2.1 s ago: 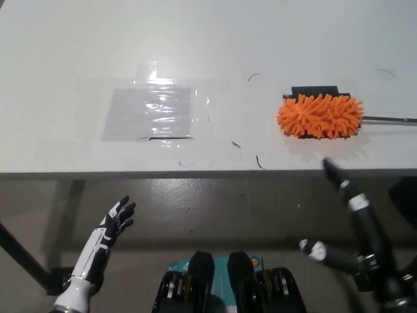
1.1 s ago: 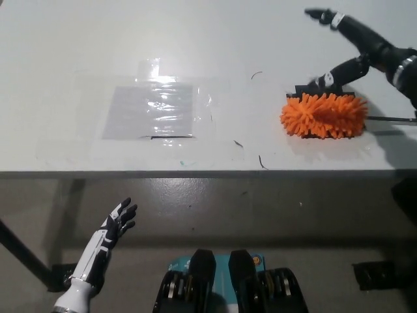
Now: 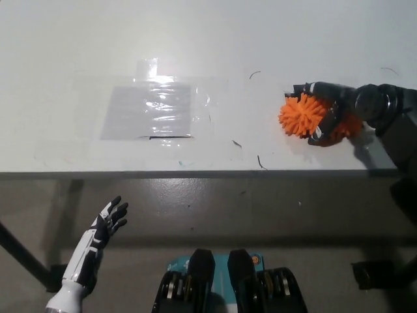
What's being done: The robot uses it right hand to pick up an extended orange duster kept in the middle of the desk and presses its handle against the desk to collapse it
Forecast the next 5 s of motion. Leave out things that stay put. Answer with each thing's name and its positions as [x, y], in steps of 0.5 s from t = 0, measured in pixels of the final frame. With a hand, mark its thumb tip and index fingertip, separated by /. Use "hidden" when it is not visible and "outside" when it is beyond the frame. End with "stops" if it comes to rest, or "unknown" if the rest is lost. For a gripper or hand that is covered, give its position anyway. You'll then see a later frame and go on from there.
orange duster with telescopic handle: [338, 117] [337, 116] [342, 109] [343, 103] hidden hidden [351, 13] [338, 23] [332, 34] [335, 42] [340, 42]
left hand: [100, 215]/[119, 197] [98, 214]/[118, 195] [97, 212]/[116, 193] [94, 206]/[114, 187] [91, 207]/[111, 188] [90, 211]/[110, 192] [89, 213]/[109, 194] [89, 213]/[108, 194] [89, 213]/[109, 194] [90, 213]/[110, 195] [93, 215]/[113, 196]
right hand: [309, 142]/[295, 89] [310, 131]/[310, 89] [321, 112]/[321, 70] [323, 105]/[321, 65] outside outside outside outside outside outside outside

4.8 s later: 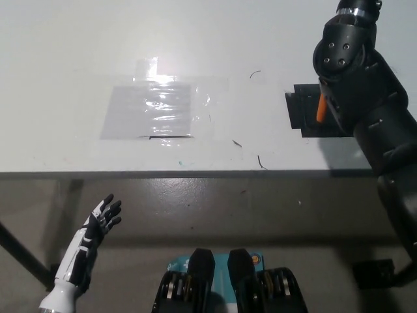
orange duster with telescopic handle: [339, 41] [343, 42] [331, 45] [317, 55] [302, 61] [326, 37] [375, 7] [336, 37] [311, 78] [306, 92] [305, 94]
right hand: outside outside [310, 14]/[354, 1] [300, 46]/[338, 16] [288, 67]/[319, 39] [310, 42]/[341, 14] outside [295, 70]/[285, 29] [291, 89]/[283, 44] [291, 74]/[287, 36] [279, 48]/[298, 7]

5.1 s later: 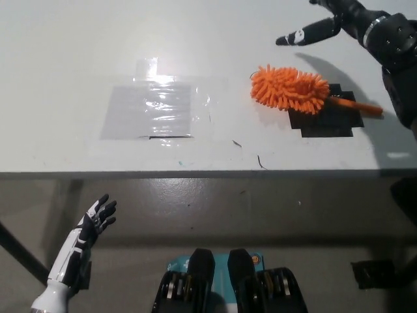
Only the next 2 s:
left hand: [86, 214]/[107, 195] [87, 216]/[108, 196] [92, 222]/[112, 204] [108, 178]/[128, 161] [114, 158]/[136, 141]
right hand: [276, 42]/[300, 0] [279, 120]/[291, 57] [277, 228]/[290, 157] [282, 227]/[315, 146] [292, 214]/[332, 143]

